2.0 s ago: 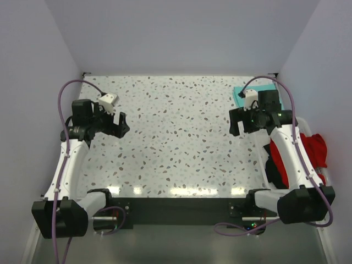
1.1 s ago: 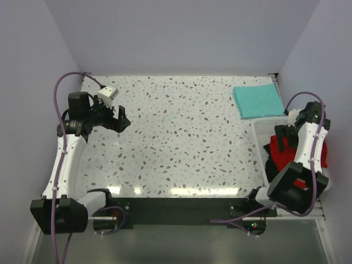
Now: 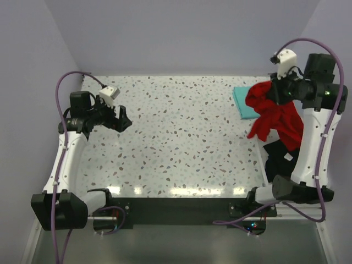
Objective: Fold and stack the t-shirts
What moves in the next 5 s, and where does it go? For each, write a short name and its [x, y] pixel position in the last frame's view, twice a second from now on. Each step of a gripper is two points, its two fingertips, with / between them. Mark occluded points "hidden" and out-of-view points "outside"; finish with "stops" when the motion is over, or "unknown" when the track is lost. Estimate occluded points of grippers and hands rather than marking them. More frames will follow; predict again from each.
red t-shirt: [276, 114] [226, 119] [180, 132] [169, 135] [169, 135] [169, 135] [169, 135] [168, 135] [164, 135] [159, 136] [159, 136]
robot's left gripper: [116, 114]/[131, 122] [115, 109]/[131, 117] [114, 109]/[129, 119] [126, 123]/[135, 132] [166, 136]/[167, 146] [176, 143]/[176, 150] [176, 147]/[176, 149] [151, 125]/[151, 125] [109, 133]/[109, 133] [108, 126]/[113, 131] [119, 139]/[124, 147]
robot's right gripper: [270, 95]/[271, 95] [191, 78]/[191, 77] [216, 113]/[228, 107] [208, 150]/[215, 144] [203, 155]/[209, 152] [201, 155]/[206, 153] [203, 153]/[204, 153] [214, 147]/[214, 147] [207, 145]/[210, 143] [197, 146]/[201, 143] [183, 163]/[188, 156]

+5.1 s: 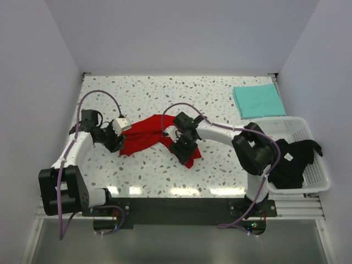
red t-shirt: [159, 136] [160, 136] [162, 137] [172, 141] [173, 142] [172, 141] [164, 141] [166, 140] [167, 140] [172, 141] [175, 144]
robot's left gripper: [119, 138]/[124, 147] [119, 143]/[122, 147] [117, 144]/[117, 144] [100, 130]/[101, 132] [134, 129]/[138, 141] [130, 130]/[130, 130] [110, 134]/[111, 135] [125, 123]/[129, 134] [157, 156]/[154, 168] [157, 161]/[157, 161] [149, 159]/[148, 161]
robot's right gripper: [182, 164]/[187, 156] [187, 165]/[191, 157] [195, 164]/[196, 162] [218, 152]/[218, 152] [221, 150]/[221, 150] [233, 137]/[233, 137] [231, 120]/[231, 120] [225, 119]/[225, 119] [225, 119]/[225, 119] [229, 119]/[229, 119] [234, 118]/[234, 118]

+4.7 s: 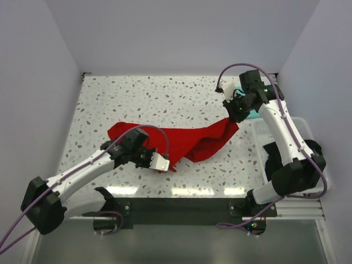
red t-shirt: [173, 142] [176, 145] [177, 147] [177, 147] [177, 147] [184, 147] [173, 123] [165, 104] [168, 97] [163, 81] [165, 54]
robot's left gripper: [155, 163]/[155, 163] [154, 143]/[152, 149] [147, 146]/[147, 154] [148, 166]/[149, 176] [150, 166]/[152, 181] [145, 162]/[145, 162] [115, 111]/[115, 111] [65, 66]/[65, 66] [57, 59]/[57, 59] [88, 52]/[88, 52] [65, 18]/[65, 18]
robot's right gripper: [231, 120]/[231, 120] [229, 119]/[229, 119] [228, 126]/[228, 126] [229, 125]/[229, 125] [229, 126]/[229, 126] [230, 126]/[230, 126] [233, 97]/[233, 97] [245, 55]/[245, 55] [268, 47]/[268, 47] [236, 41]/[236, 41] outside

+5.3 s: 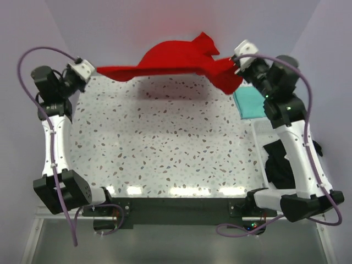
red t-shirt: [176, 62] [166, 112] [166, 117] [166, 117] [166, 116] [166, 116] [166, 116] [166, 118] [164, 128] [164, 130] [164, 135]
robot's left gripper: [92, 69]/[92, 69] [109, 134]/[110, 141] [105, 140]/[107, 147] [112, 143]/[114, 146] [108, 140]/[109, 140] [108, 139]/[109, 141] [108, 139]/[110, 141] [107, 139]/[109, 141] [103, 152]/[104, 153] [106, 137]/[109, 141] [108, 147]/[110, 149]
robot's right gripper: [240, 57]/[240, 57] [212, 150]/[213, 132] [212, 143]/[215, 132] [210, 146]/[213, 141] [229, 144]/[232, 140] [206, 148]/[210, 140] [193, 157]/[196, 150] [213, 153]/[216, 147] [213, 177]/[214, 173] [217, 148]/[219, 144] [222, 157]/[224, 153]

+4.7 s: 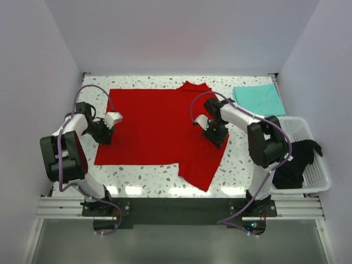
red t-shirt: [164, 130] [164, 138] [164, 143] [164, 143] [164, 143] [166, 140] [168, 138] stops
robot's left gripper: [109, 140]/[111, 143] [107, 154]/[108, 156] [108, 120]/[111, 125] [110, 102]/[115, 106] [109, 100]/[114, 103] stops
robot's right gripper: [218, 148]/[221, 144] [222, 168]/[224, 164] [212, 114]/[215, 111] [208, 96]/[213, 94] [207, 96]/[210, 95] [207, 92]/[207, 92] [206, 83]/[210, 81] [208, 88]/[212, 86] [212, 93]/[217, 91] [214, 94]/[214, 94] [211, 88]/[211, 88]

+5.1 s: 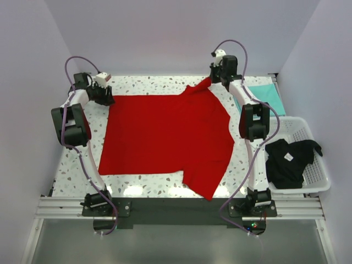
robot's left gripper: [109, 100]/[115, 102] [109, 101]/[115, 103] [109, 101]/[115, 103] [108, 97]/[114, 99] [107, 93]/[113, 96] [110, 93]/[116, 97] [113, 94]/[117, 96] [117, 95]/[117, 95] [114, 90]/[114, 90] [110, 91]/[110, 91] [110, 97]/[110, 97]
robot's right gripper: [210, 77]/[210, 77] [203, 76]/[216, 71] [209, 96]/[219, 91] [210, 95]/[218, 92] [210, 93]/[211, 93] [211, 93]/[211, 93] [211, 93]/[211, 93] [211, 93]/[211, 93] [215, 87]/[215, 87] [215, 87]/[215, 87] [218, 90]/[218, 90]

